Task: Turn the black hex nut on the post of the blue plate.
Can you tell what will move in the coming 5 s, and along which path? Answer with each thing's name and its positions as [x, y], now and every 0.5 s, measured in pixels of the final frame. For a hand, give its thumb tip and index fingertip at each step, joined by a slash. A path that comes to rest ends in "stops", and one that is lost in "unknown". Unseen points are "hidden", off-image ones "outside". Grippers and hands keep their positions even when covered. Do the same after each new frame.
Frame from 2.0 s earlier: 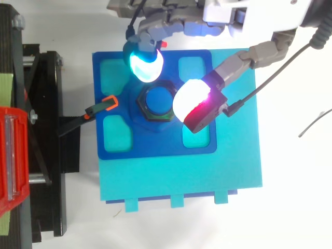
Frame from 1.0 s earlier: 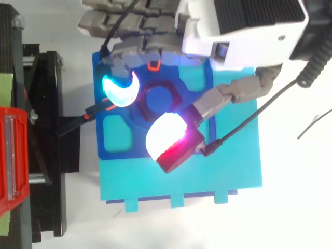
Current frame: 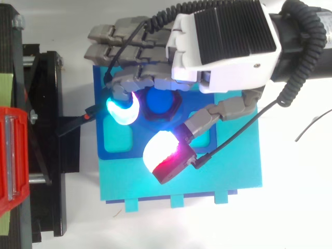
five-fingered robot hand: [155, 160]/[124, 115] [159, 147]/[128, 106] [165, 144]/[131, 103] [170, 134]/[135, 95] [177, 122]/[141, 86] [177, 113]/[133, 78] [162, 129]/[113, 87] [163, 148]/[119, 107] [167, 145]/[124, 106] [170, 137]/[126, 99] [174, 129]/[128, 92]

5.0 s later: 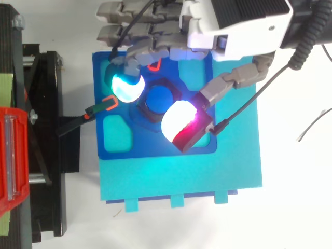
five-fingered robot hand: [174, 129]/[128, 92] [182, 118]/[134, 84] [182, 123]/[133, 88] [176, 138]/[129, 101] [171, 152]/[124, 114] [168, 160]/[122, 120] [168, 152]/[123, 113] [171, 137]/[125, 100] [172, 147]/[125, 109] [169, 164]/[121, 123] [168, 168]/[122, 127]

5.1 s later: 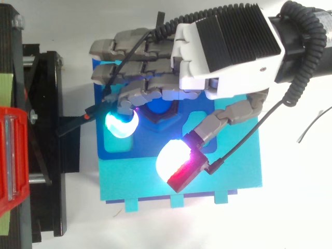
five-fingered robot hand: [169, 168]/[122, 128] [170, 162]/[125, 122] [174, 154]/[127, 116] [176, 142]/[127, 106] [181, 128]/[131, 94] [188, 117]/[135, 85] [194, 107]/[139, 77] [190, 113]/[131, 80] [177, 148]/[120, 109] [171, 170]/[117, 129] [172, 172]/[119, 132]

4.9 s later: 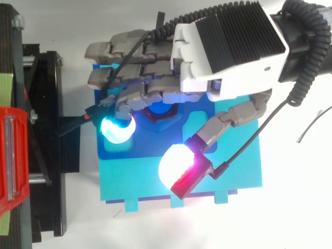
five-fingered robot hand: [171, 174]/[118, 133] [173, 167]/[122, 127] [175, 156]/[126, 118] [174, 149]/[127, 112] [176, 137]/[128, 102] [180, 126]/[131, 93] [185, 118]/[135, 86] [190, 111]/[139, 81] [195, 105]/[143, 77] [199, 97]/[144, 70] [196, 105]/[141, 76]

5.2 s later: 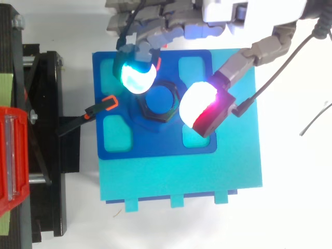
five-fingered robot hand: [193, 113]/[139, 82] [182, 133]/[130, 99] [173, 150]/[124, 113] [172, 150]/[123, 113] [172, 151]/[123, 114] [172, 149]/[123, 113] [172, 144]/[123, 108] [175, 140]/[126, 105] [178, 135]/[127, 102] [188, 125]/[132, 94] [197, 111]/[140, 84]

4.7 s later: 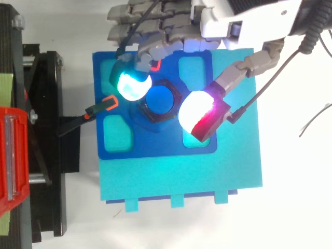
five-fingered robot hand: [191, 120]/[134, 90] [201, 106]/[143, 79] [208, 95]/[148, 71] [203, 99]/[141, 73] [190, 123]/[130, 92] [178, 155]/[125, 119] [175, 159]/[123, 123] [175, 156]/[123, 120] [176, 153]/[125, 117] [178, 149]/[128, 114] [181, 145]/[130, 111]

